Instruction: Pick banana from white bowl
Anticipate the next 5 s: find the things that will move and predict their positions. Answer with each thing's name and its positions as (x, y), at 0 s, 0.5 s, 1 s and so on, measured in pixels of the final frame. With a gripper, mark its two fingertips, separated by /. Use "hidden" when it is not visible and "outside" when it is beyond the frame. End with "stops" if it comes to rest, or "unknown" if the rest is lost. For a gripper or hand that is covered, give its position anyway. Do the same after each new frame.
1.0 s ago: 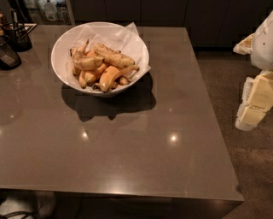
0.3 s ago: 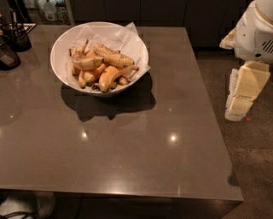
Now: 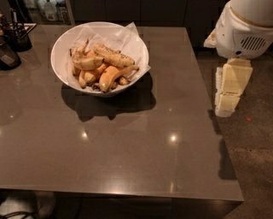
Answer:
robot gripper: (223, 114)/(205, 45) (212, 107)/(196, 38) (195, 93)/(182, 28) (174, 77)/(164, 17) (148, 61)/(139, 8) (145, 61)/(138, 9) (139, 64)/(134, 14) (137, 64)/(133, 15) (130, 64)/(128, 16) (127, 64)/(125, 18) (124, 65)/(122, 20)

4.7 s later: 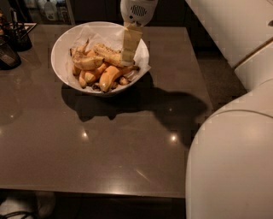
brown-spotted banana: (113, 57) (113, 57) (113, 57) (113, 57) (113, 57) (113, 57) (113, 55) (113, 51) (114, 43) (114, 38) (110, 41)
robot gripper: (126, 65)/(124, 19) (123, 65)/(121, 21) (121, 65)/(118, 22) (118, 64)/(117, 27) (114, 65)/(116, 38) (112, 67)/(116, 47) (113, 64)/(116, 47) (115, 59)/(117, 44) (117, 53)/(117, 38) (118, 48)/(116, 34) (114, 51)/(113, 36)

